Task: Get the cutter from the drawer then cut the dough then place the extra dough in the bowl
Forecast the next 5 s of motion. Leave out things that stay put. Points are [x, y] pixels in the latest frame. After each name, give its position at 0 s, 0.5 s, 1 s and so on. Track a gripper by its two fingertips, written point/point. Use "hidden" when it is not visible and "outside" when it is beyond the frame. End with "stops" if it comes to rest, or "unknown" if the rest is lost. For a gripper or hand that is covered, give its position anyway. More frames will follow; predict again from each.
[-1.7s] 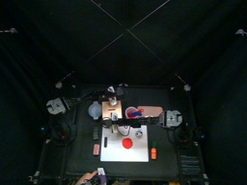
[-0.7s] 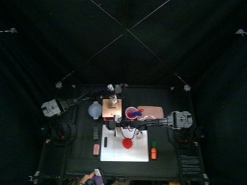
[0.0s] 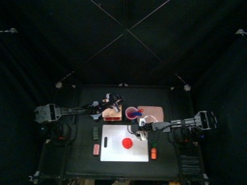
round metal dough cutter: [139, 134] hidden hidden hidden hidden hidden hidden hidden hidden [127, 143] [127, 143]
left gripper: [120, 99]/[122, 102] [121, 110]/[121, 111] [121, 120]/[121, 121] [120, 126]/[120, 127] [119, 127]/[119, 128] [118, 127]/[118, 129] [118, 127]/[118, 129] [118, 129]/[120, 135] [122, 135]/[123, 143] [125, 139]/[126, 148] [125, 139]/[125, 147]
right gripper: [137, 127]/[137, 135] [137, 129]/[138, 136] [138, 130]/[138, 137] [136, 132]/[137, 139] [132, 135]/[133, 141] [128, 137]/[129, 144] [127, 138]/[129, 145] [127, 138]/[129, 146] [129, 137]/[131, 144] stops

